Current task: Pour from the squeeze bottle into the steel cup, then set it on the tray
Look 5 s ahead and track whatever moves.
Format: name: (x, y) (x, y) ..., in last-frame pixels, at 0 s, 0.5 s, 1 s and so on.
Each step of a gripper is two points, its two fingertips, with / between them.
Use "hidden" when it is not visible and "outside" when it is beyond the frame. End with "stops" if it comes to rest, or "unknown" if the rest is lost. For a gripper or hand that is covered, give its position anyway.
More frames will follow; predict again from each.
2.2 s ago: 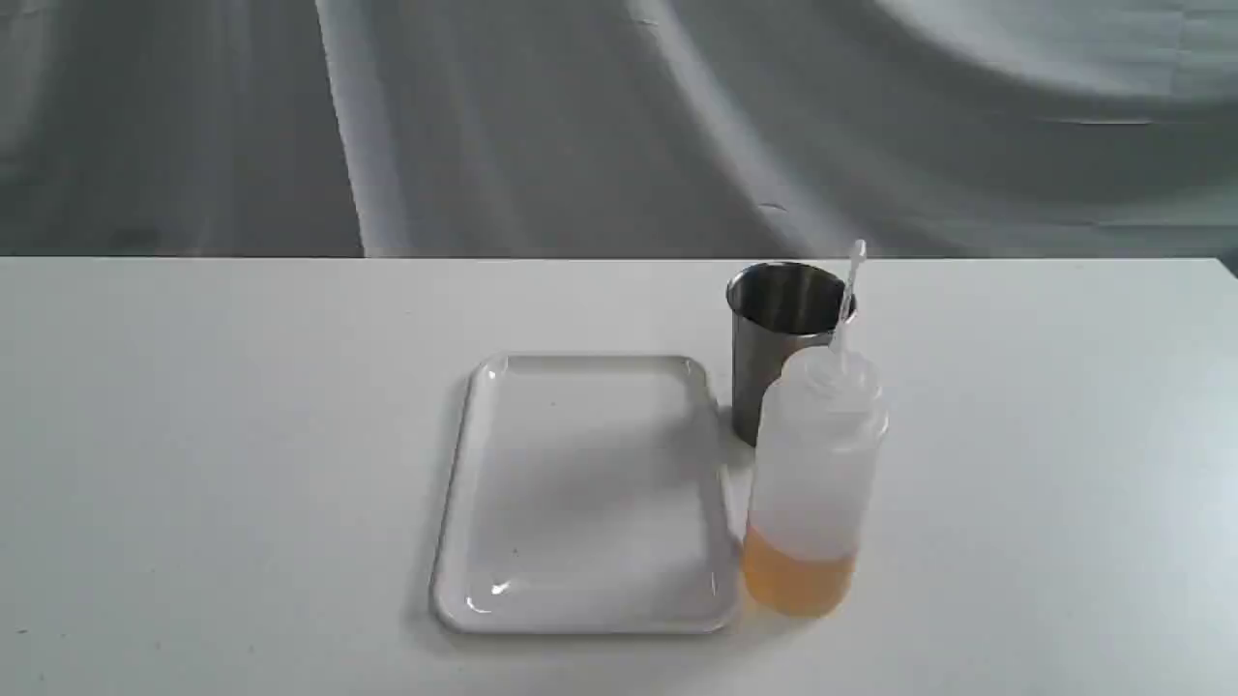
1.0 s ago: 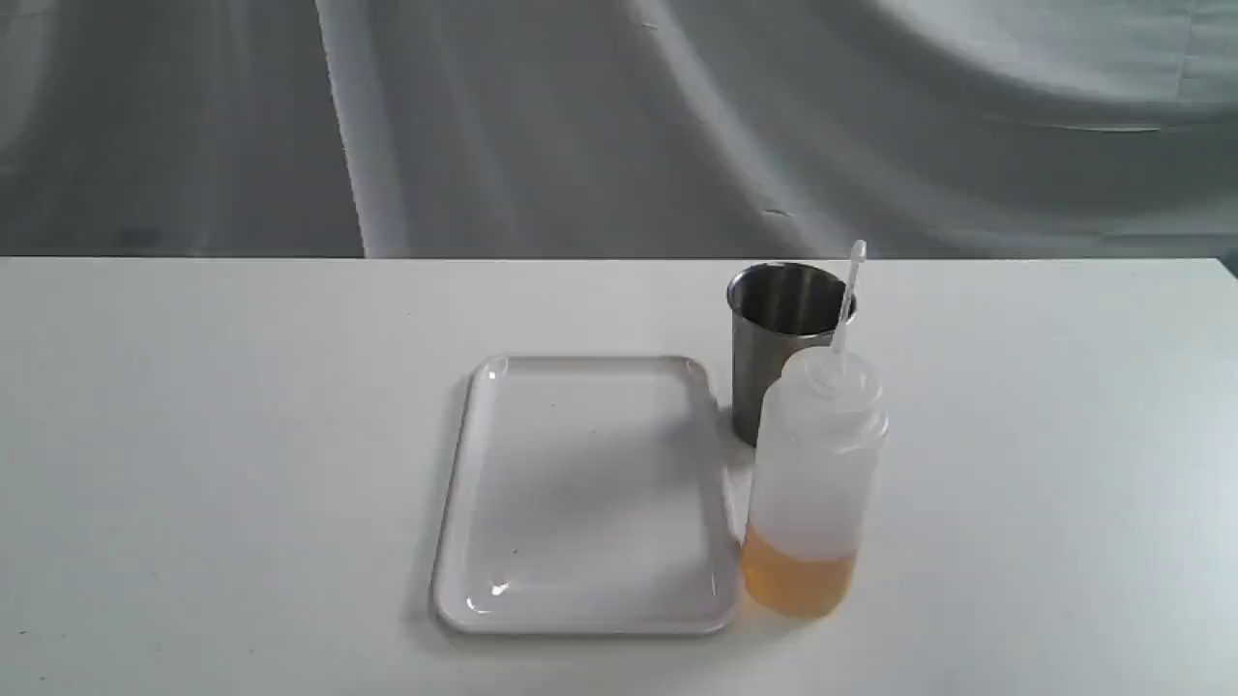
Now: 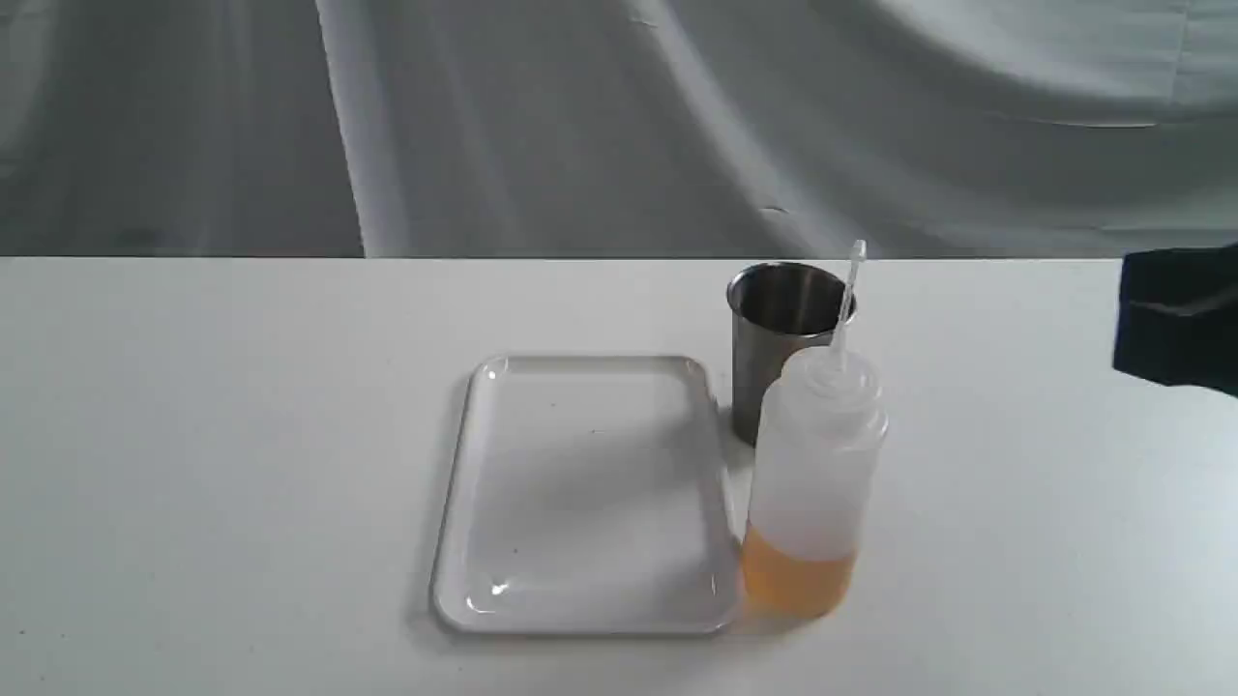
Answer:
translucent squeeze bottle with amber liquid: (814, 479) (814, 479) (814, 479) (814, 479) (814, 479) (814, 479) (814, 479) (816, 479) (837, 459) (983, 378) (1135, 257)
robot's right gripper: (1118, 283)/(1118, 283) (955, 515)/(955, 515) (919, 581)/(940, 573) (845, 589)/(1002, 534) (831, 595)/(986, 560) (793, 535)/(943, 512) (753, 499)/(895, 485) (762, 499)/(885, 487) (780, 489)/(882, 480) (933, 412)/(1046, 400) (1068, 262)/(1198, 231)

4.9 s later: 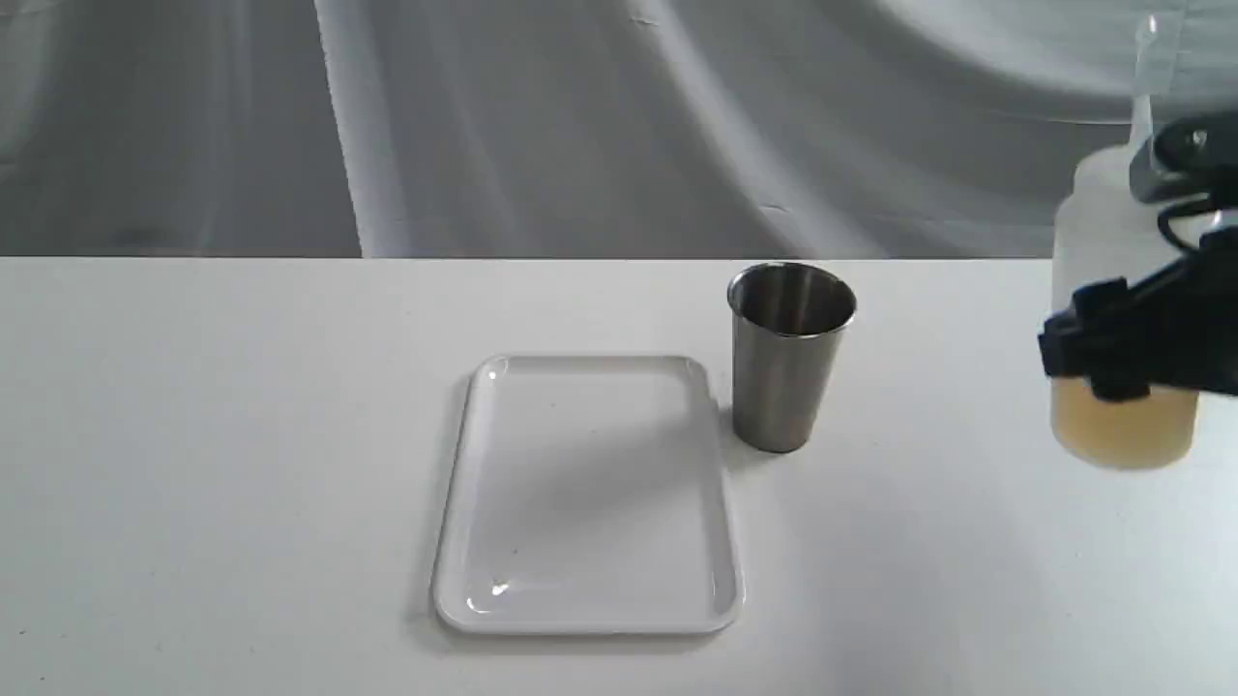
translucent squeeze bottle with amber liquid: (1124, 302) (1121, 196) (1047, 223) (1022, 238) (1028, 246) (1035, 253) (1037, 249) (1018, 215) (1006, 213) (1012, 193) (1014, 176)
robot's right gripper: (1061, 320)/(1190, 294) (1078, 238)/(1198, 178) (980, 278)/(1070, 204) (976, 280)/(1055, 197) (987, 297)/(1044, 204) (1018, 306)/(1064, 207) (1019, 303)/(1065, 204) (1015, 267)/(1046, 163) (1007, 257)/(1018, 152) (1021, 238)/(1017, 133) (1029, 215)/(1008, 112)

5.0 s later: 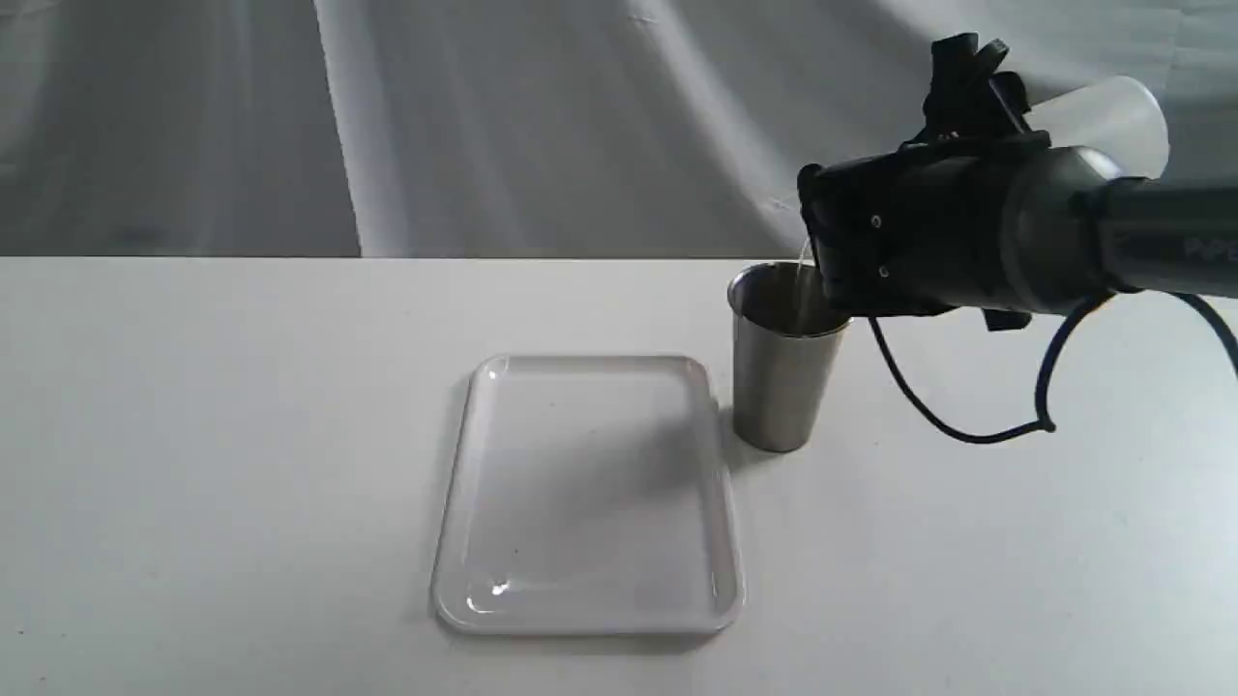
translucent squeeze bottle with amber liquid: (1014, 176) (1016, 160) (1016, 159) (1016, 160) (1017, 169) (1021, 183) (1018, 211) (1014, 220) (1015, 164) (966, 60) (826, 9)
robot's right gripper: (1029, 215)/(1008, 112) (1037, 202)/(1001, 103) (1039, 201)/(999, 104) (1039, 196)/(998, 99) (1034, 212)/(1007, 111) (1038, 226)/(1026, 123) (1007, 265)/(1051, 167) (962, 259)/(1038, 180) (963, 228)/(1061, 163) (912, 60)/(1038, 10) outside

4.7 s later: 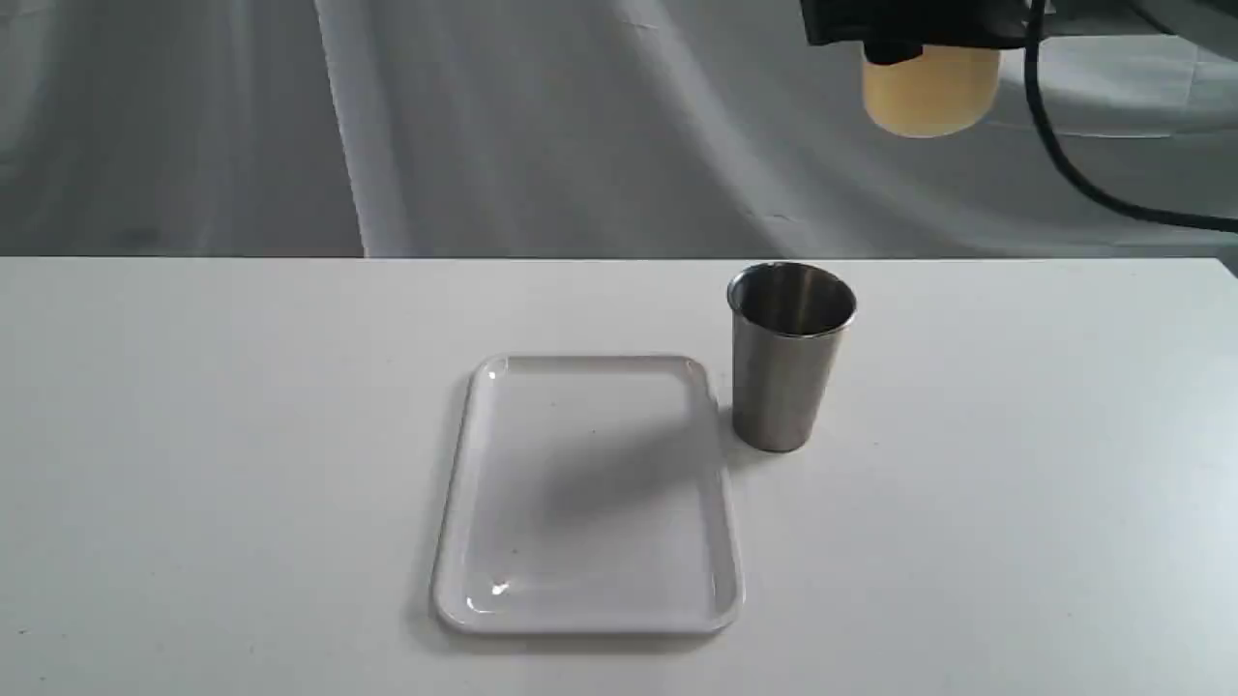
translucent squeeze bottle with amber liquid: (932, 15) (754, 4) (594, 93) (583, 194) (573, 295) (572, 334) (570, 353) (570, 368) (571, 375) stops
robot's right gripper: outside outside (546, 116)/(642, 94) (525, 250)/(609, 220) (524, 337)/(604, 306) (543, 366)/(623, 336) (523, 380)/(604, 347) (527, 401)/(608, 367) (532, 407)/(612, 372) (518, 420)/(631, 367) (514, 372)/(635, 323)

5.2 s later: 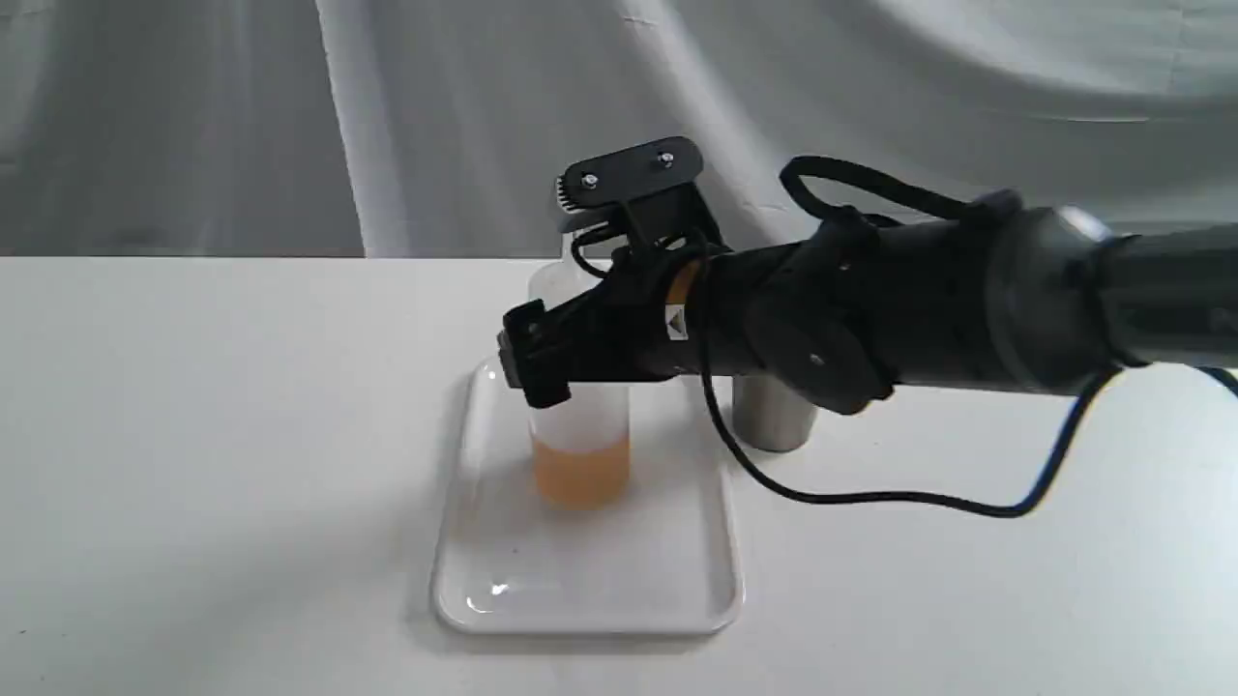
robot's right gripper: (515, 353)/(642, 306) (606, 345)/(753, 291) (825, 347)/(878, 325) (889, 314)/(890, 314) (891, 319)/(891, 319) outside outside outside outside outside outside

